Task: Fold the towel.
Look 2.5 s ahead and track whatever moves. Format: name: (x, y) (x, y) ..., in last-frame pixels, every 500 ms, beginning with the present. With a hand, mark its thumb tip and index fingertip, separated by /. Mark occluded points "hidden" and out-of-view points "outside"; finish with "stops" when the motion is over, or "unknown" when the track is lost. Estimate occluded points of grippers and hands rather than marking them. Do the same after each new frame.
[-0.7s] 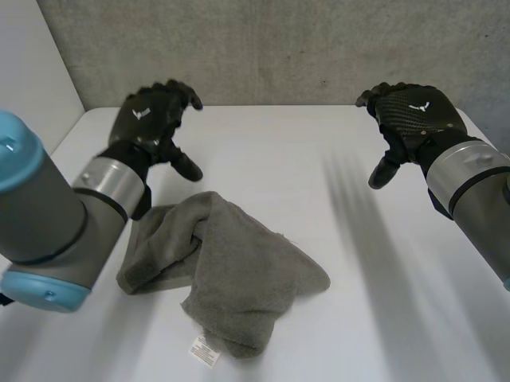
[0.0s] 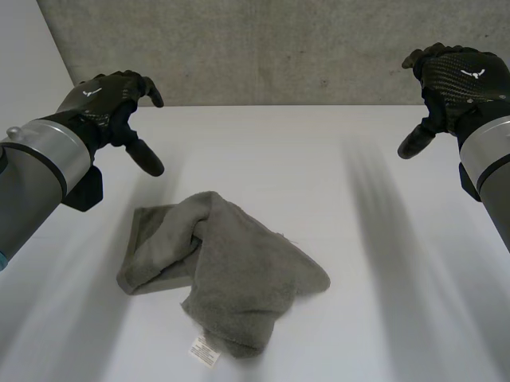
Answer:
gray towel: (222, 266) (222, 266) (241, 260) (297, 242) stops
left robot hand: (159, 172)/(161, 105) (152, 238)/(161, 181) (149, 289)/(163, 240) (164, 288)/(181, 241) (179, 300)/(202, 250) (188, 305)/(211, 254)
right robot hand: (402, 154)/(404, 66) (341, 247)/(320, 188) (317, 296)/(284, 255) (386, 255)/(362, 195) (374, 326)/(333, 259) (367, 362)/(324, 295)

